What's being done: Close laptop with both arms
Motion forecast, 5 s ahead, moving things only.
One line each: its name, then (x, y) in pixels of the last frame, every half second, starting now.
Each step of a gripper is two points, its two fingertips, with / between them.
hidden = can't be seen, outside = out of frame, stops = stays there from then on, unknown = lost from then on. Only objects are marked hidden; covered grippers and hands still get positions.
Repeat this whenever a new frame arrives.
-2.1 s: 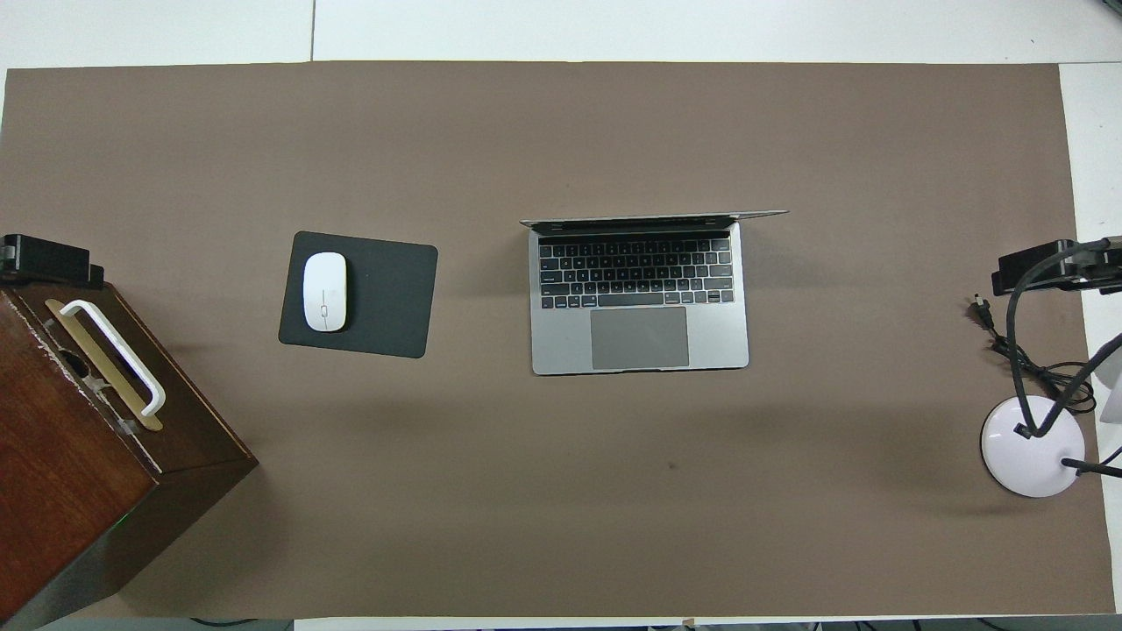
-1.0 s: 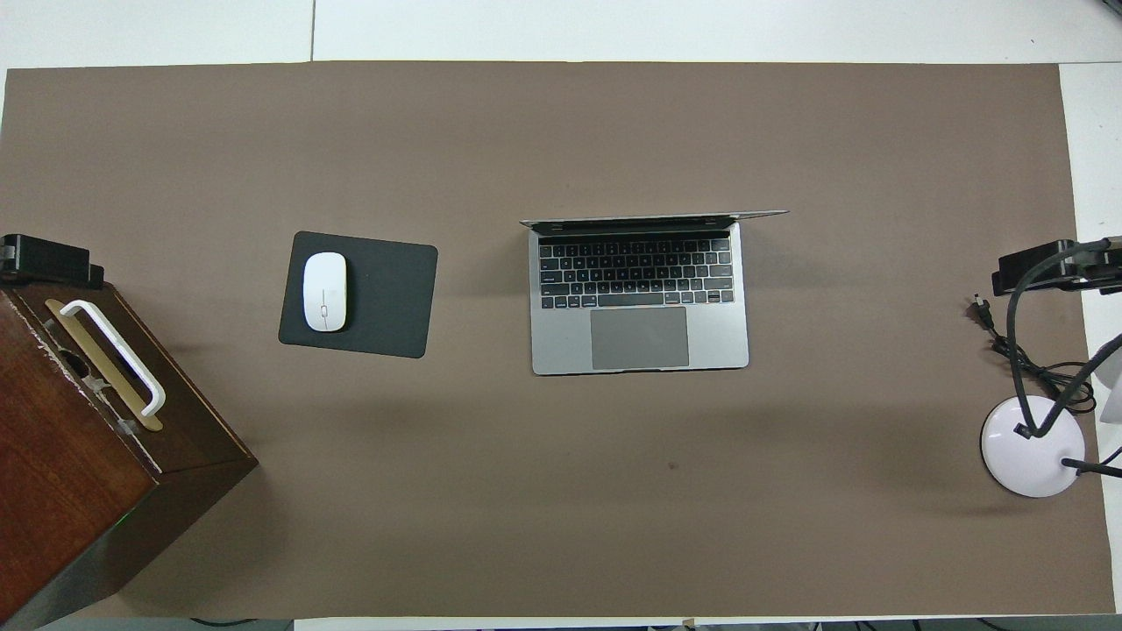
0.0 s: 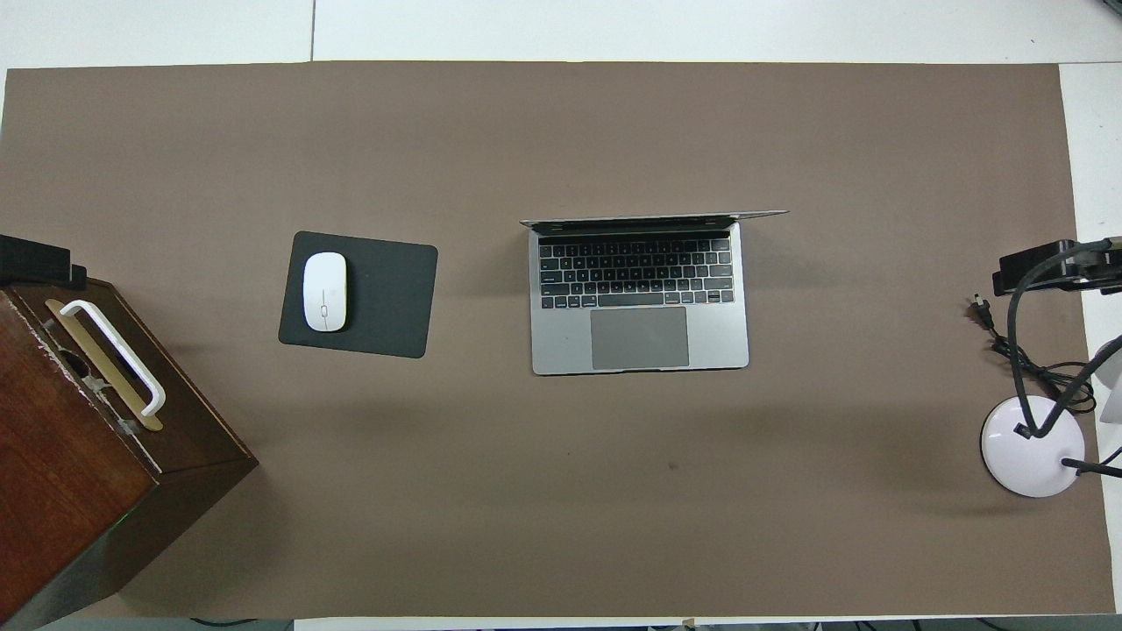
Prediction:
robot's left gripper: (73, 277)/outside (72, 280)/outside (79, 284)/outside (62, 270)/(27, 275) (50, 245)/(49, 246) (64, 208)/(63, 209) (114, 192)/(113, 192) (266, 235)/(265, 235) (386, 296)/(385, 295) (476, 333)/(475, 333) (524, 339)/(523, 338)
robot's right gripper: (1102, 281)/(1002, 283) (1104, 281)/(1004, 283) (1112, 270)/(1012, 273) (1112, 250)/(1020, 254) (1092, 238)/(1029, 240) (1055, 214)/(1054, 214) (1056, 176)/(1055, 176) (996, 136)/(995, 136) (913, 134)/(912, 134) (815, 134)/(814, 133) (729, 158)/(728, 158)

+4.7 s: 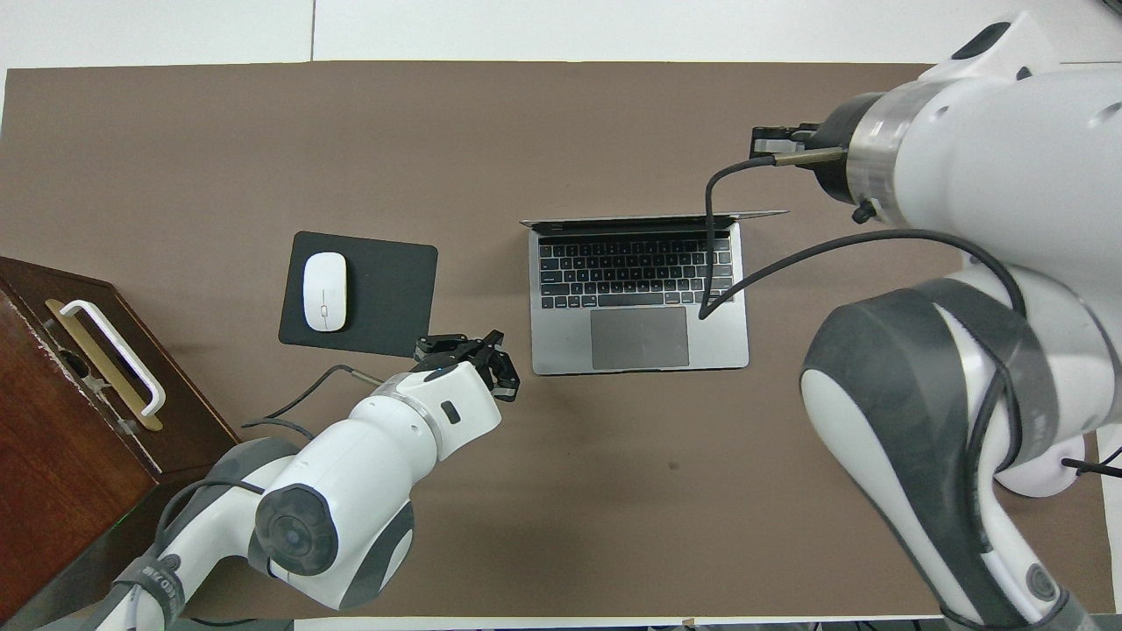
robot's left gripper: (498, 334)/(497, 333) (536, 340)/(535, 340) (543, 341)/(543, 341) (551, 349)/(550, 349) stops
robot's right gripper: (777, 140)/(777, 140) (723, 159)/(722, 159) (736, 129)/(735, 129) (713, 140)/(712, 140) (705, 137)/(704, 137) (700, 132)/(699, 132) (687, 146)/(686, 146) (689, 151)/(689, 151) (683, 168)/(682, 168) (679, 196)/(679, 195) (672, 210)/(671, 210)

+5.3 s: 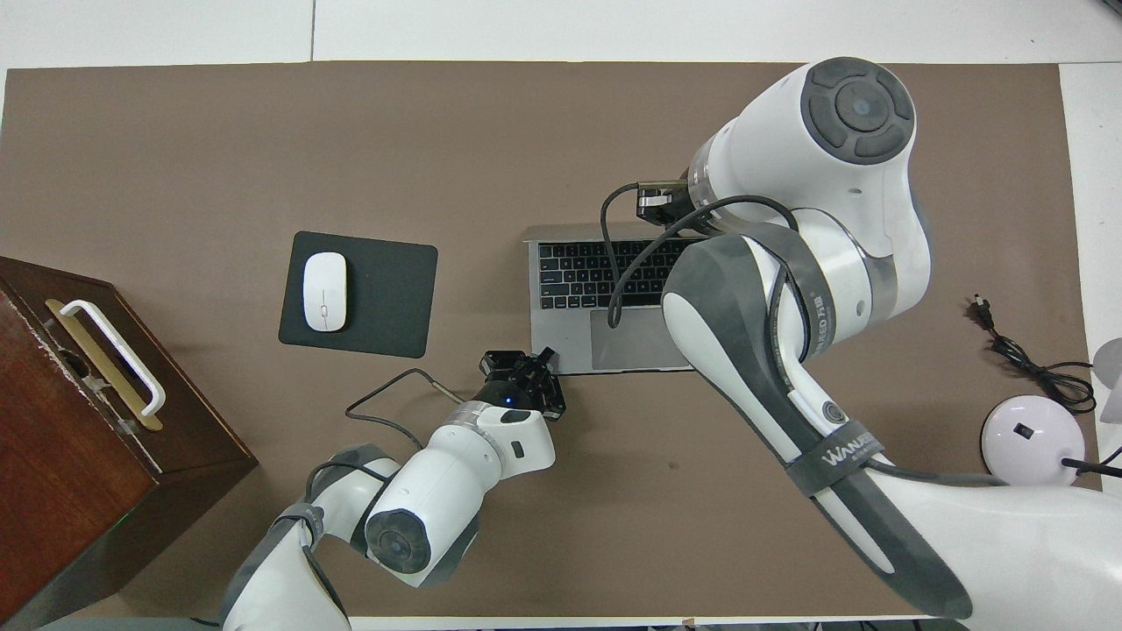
robot's right gripper: (672, 223)/(671, 223) (666, 243)/(666, 243) (660, 262)/(659, 262) (657, 274)/(657, 274) (655, 280)/(654, 280) stops

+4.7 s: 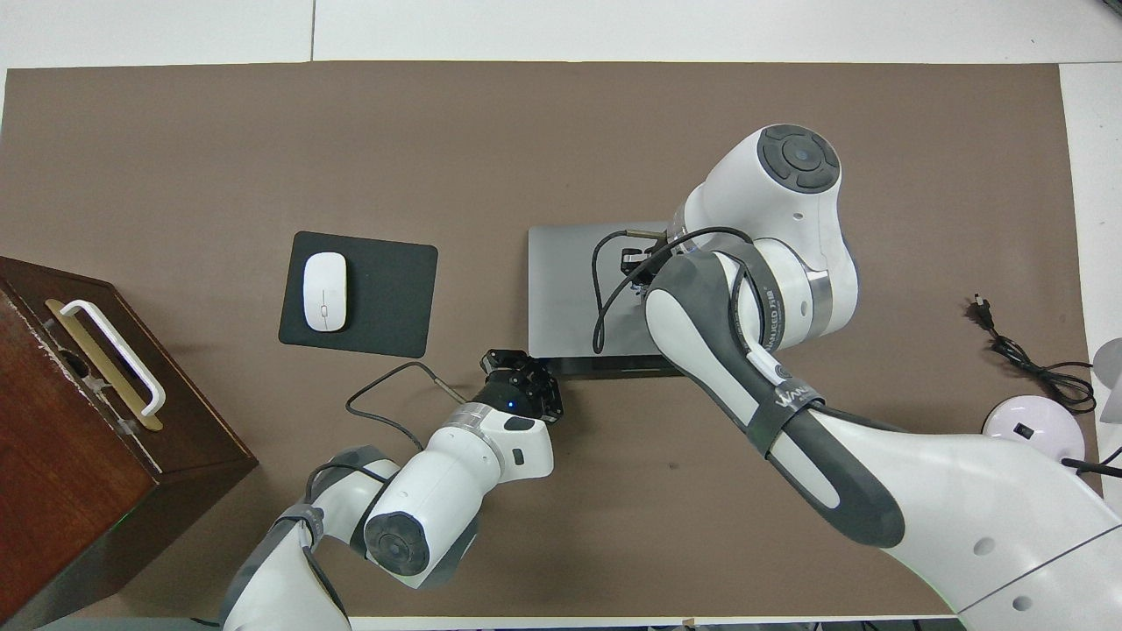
robot's left gripper: (549, 350)/(548, 350) (549, 350)/(548, 350) (546, 350)/(546, 350) (537, 355)/(537, 354) (522, 375)/(521, 375) (503, 390)/(503, 390) (446, 394)/(445, 393) (369, 389)/(369, 389) (207, 364)/(206, 363) (98, 368)/(88, 365) (67, 346)/outside
robot's right gripper: (648, 289)/(648, 289) (662, 282)/(661, 282) (695, 267)/(694, 267) (734, 248)/(734, 248) (780, 223)/(779, 223) (860, 206)/(859, 206) (953, 199)/(920, 203) (1046, 197)/(953, 202) (1075, 233)/(979, 236) (1110, 257)/(1010, 256) (1093, 278)/(996, 277)

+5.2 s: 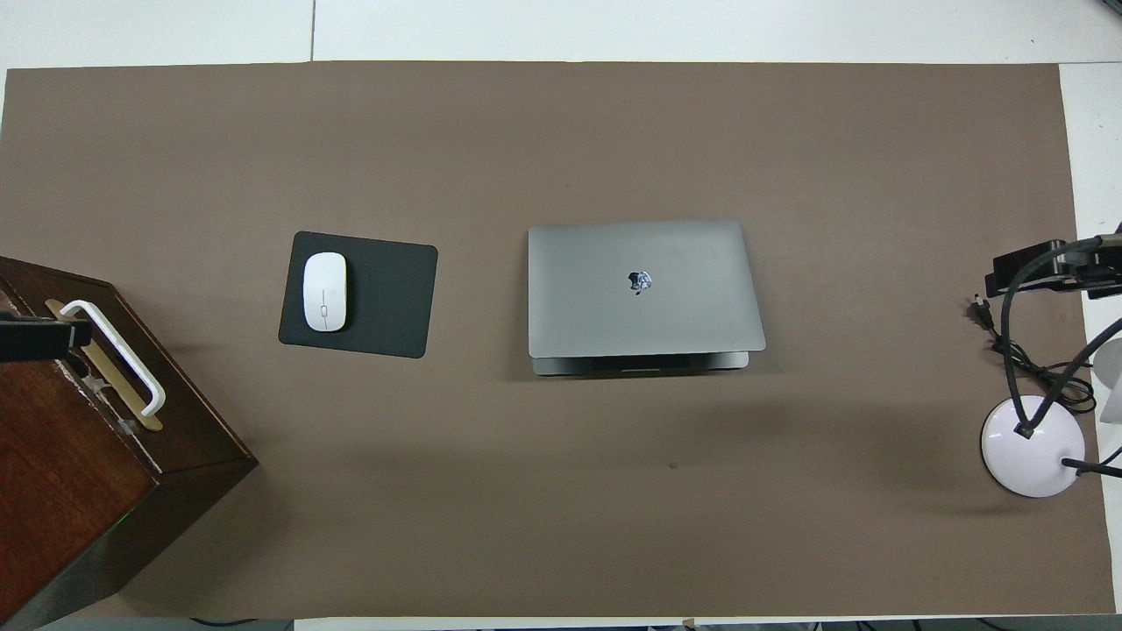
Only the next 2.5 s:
robot's left gripper: (76, 331)/outside (103, 290)/(11, 285) (120, 267)/(31, 271) (93, 265)/outside (95, 278)/outside (95, 279)/outside

